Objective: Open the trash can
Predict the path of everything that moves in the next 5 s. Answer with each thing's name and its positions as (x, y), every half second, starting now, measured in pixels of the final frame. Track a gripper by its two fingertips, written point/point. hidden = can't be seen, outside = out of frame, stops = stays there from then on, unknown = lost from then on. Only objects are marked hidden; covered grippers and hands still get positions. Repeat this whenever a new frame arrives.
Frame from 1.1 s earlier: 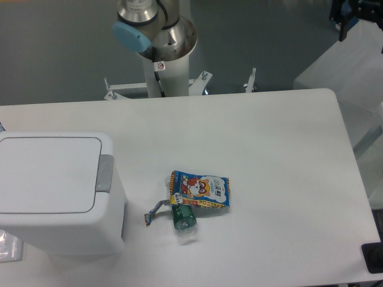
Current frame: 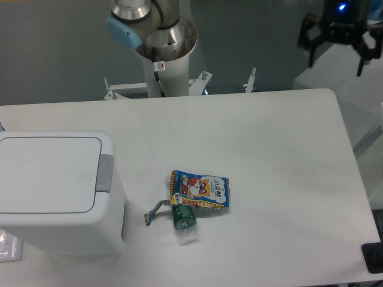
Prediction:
gripper: (353, 73)/(308, 66) (309, 110)/(262, 109) (250, 145)/(205, 144) (251, 148)/(206, 149) (245, 158)/(201, 160) (207, 171)/(161, 172) (176, 177)/(129, 177) (158, 180)/(111, 178) (152, 180)/(106, 178) stops

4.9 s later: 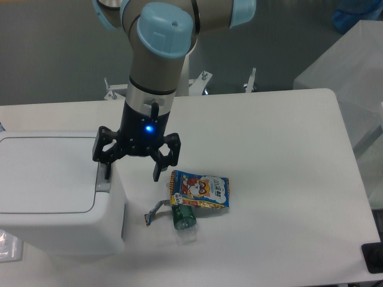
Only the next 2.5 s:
white trash can lid: (48, 175) (48, 175) (48, 175) (48, 175) (13, 165) (4, 163)

